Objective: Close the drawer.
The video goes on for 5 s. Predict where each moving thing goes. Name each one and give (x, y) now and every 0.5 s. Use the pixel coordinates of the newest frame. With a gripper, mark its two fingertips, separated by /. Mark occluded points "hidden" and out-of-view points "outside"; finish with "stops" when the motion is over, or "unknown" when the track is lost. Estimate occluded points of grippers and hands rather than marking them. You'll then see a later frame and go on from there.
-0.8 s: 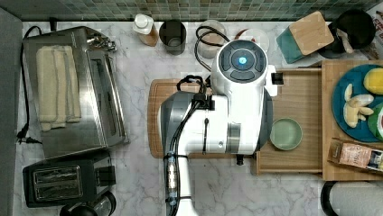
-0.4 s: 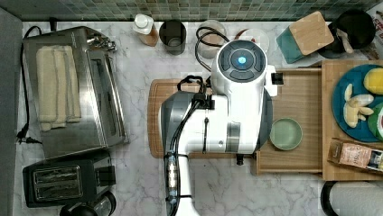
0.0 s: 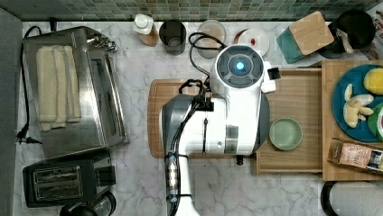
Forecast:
wooden drawer with black handle: (287, 121) (287, 121) (287, 121) (287, 121) (287, 121) (287, 121) (287, 121) (297, 121) (315, 121) (332, 121) (341, 121)
gripper: (228, 98)/(223, 95) (228, 101)/(222, 100) (214, 98)/(209, 97) (204, 101)/(199, 101) (208, 112)/(203, 113) (212, 121)/(207, 121) (226, 117)/(221, 118) (245, 118)/(241, 119) (255, 117)/(251, 118) (278, 116)/(273, 117) (298, 115)/(294, 116)

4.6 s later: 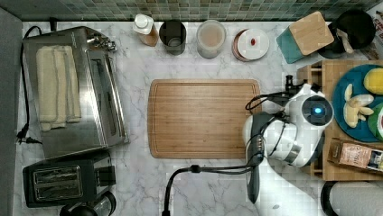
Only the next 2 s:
wooden drawer with black handle: (336, 121) (342, 121) (348, 121) stops
gripper: (284, 116)/(280, 117) (299, 115)/(294, 116) stops

